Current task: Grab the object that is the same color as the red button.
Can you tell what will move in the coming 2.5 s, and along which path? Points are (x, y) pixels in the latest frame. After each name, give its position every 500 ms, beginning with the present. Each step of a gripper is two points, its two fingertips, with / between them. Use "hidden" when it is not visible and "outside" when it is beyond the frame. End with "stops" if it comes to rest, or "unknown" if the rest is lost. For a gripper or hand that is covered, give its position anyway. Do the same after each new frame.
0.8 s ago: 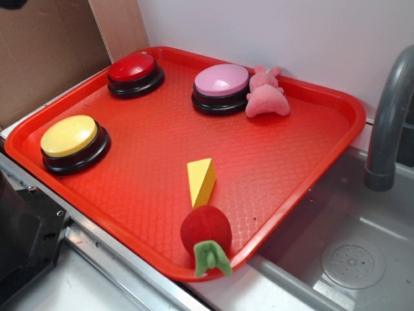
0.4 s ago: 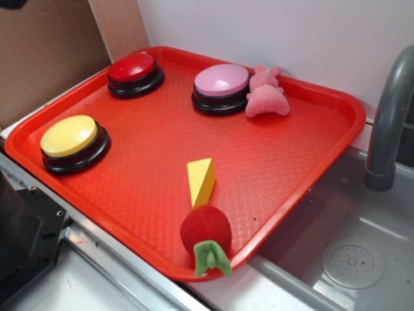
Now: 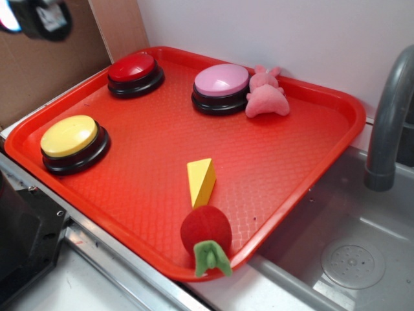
red plush radish with green leaves: (206, 238) (206, 238) (206, 238) (206, 239) (208, 242) (182, 219)
robot's right gripper: (26, 33)/(58, 37) (85, 124)/(142, 129) (145, 194)/(214, 202) (179, 239)/(244, 239) (194, 252)/(239, 252) (171, 189)/(207, 196)

